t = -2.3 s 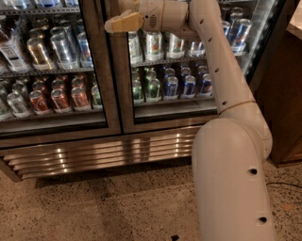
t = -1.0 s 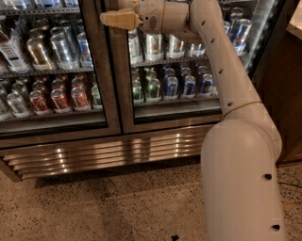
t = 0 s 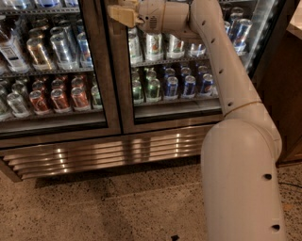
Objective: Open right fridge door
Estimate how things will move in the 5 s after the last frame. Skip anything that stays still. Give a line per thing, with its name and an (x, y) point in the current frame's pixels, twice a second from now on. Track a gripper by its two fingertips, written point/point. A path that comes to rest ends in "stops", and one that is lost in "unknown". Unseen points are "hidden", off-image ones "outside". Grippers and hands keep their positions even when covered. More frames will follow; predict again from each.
robot gripper: (109, 9)/(112, 6) (109, 9)/(112, 6) (109, 9)/(112, 6) (108, 11)/(113, 5) (105, 16)/(114, 4) (102, 21)/(116, 2) (102, 17)/(115, 3) (106, 11)/(113, 5) (109, 9)/(112, 6) stops

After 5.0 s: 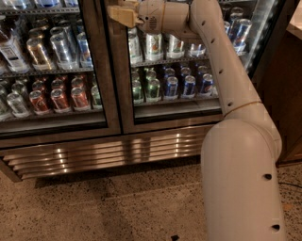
robot gripper: (109, 9)/(112, 6) (105, 17)/(114, 4) (102, 25)/(117, 3) (104, 26)/(118, 2) (101, 19)/(115, 3) (107, 12)/(113, 5) (109, 9)/(112, 6) (109, 9)/(112, 6) (109, 9)/(112, 6) (104, 15)/(114, 4) (102, 25)/(117, 3)

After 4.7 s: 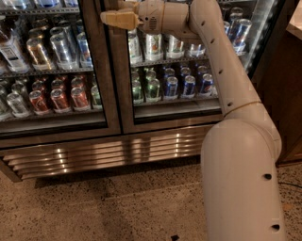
robot gripper: (102, 17)/(115, 4) (102, 24)/(116, 3) (101, 18)/(115, 3) (102, 10)/(109, 3) (103, 6)/(107, 3) stops

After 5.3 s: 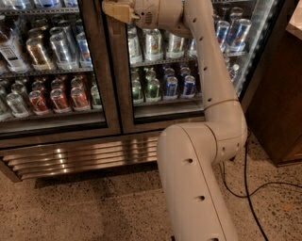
robot gripper: (103, 5)/(107, 2) (103, 5)/(107, 2) (103, 5)/(107, 2) (101, 9)/(106, 3) (98, 17)/(105, 3) (99, 18)/(105, 3) (103, 10)/(107, 2) (107, 4)/(109, 1) stops

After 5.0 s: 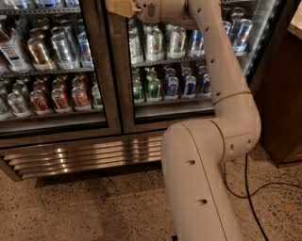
robot gripper: (107, 3)/(110, 1) (104, 6)/(110, 0) (101, 11)/(111, 0) (100, 11)/(111, 0) (103, 6)/(110, 0) (107, 3)/(110, 1) (107, 3)/(110, 1) (107, 3)/(110, 1) (107, 3)/(110, 1) (100, 9)/(111, 0) (100, 14)/(112, 0)

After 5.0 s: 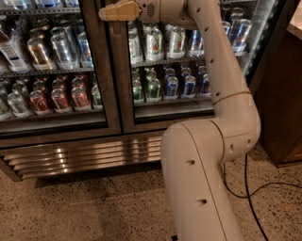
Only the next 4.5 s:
robot gripper: (100, 14)/(112, 0) (104, 8)/(111, 0) (107, 3)/(110, 1) stops

